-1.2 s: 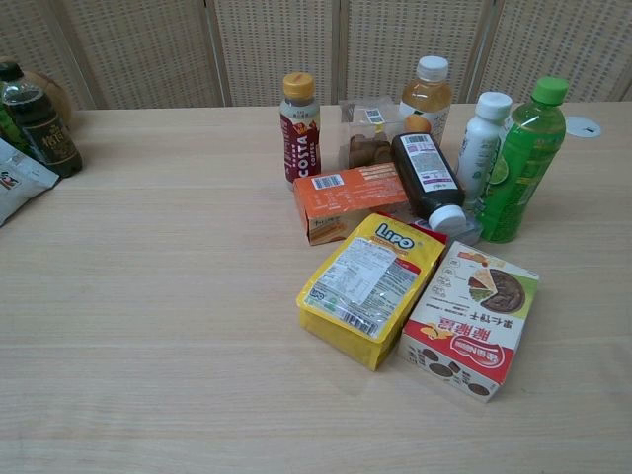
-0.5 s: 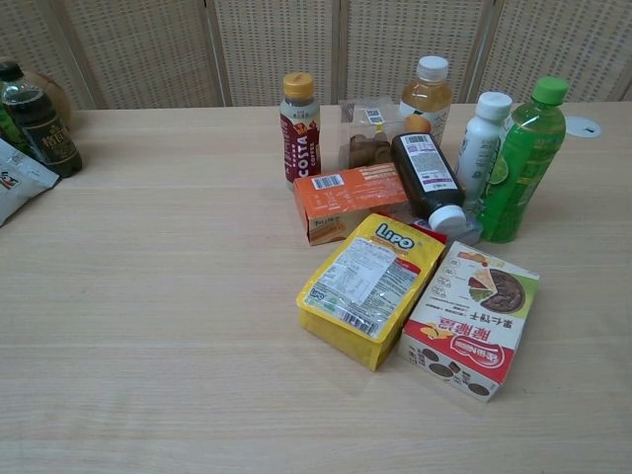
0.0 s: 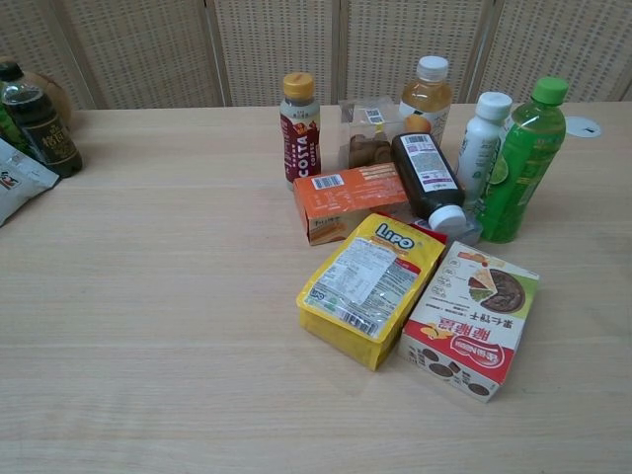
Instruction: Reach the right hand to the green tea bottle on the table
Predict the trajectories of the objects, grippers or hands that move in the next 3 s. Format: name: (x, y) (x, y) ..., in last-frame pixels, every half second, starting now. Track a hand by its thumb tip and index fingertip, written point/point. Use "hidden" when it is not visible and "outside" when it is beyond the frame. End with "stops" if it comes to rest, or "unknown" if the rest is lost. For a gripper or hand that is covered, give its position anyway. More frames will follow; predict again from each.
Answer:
green tea bottle: (521, 166) (521, 166) (521, 166) (522, 165) (525, 151) (543, 104) (567, 57)
five-fingered robot hand: outside (601, 135)/(617, 80) (539, 165)/(570, 96) (508, 156)/(551, 96) (518, 129)/(561, 81) (541, 74)/(585, 40) (573, 17)/(614, 0)

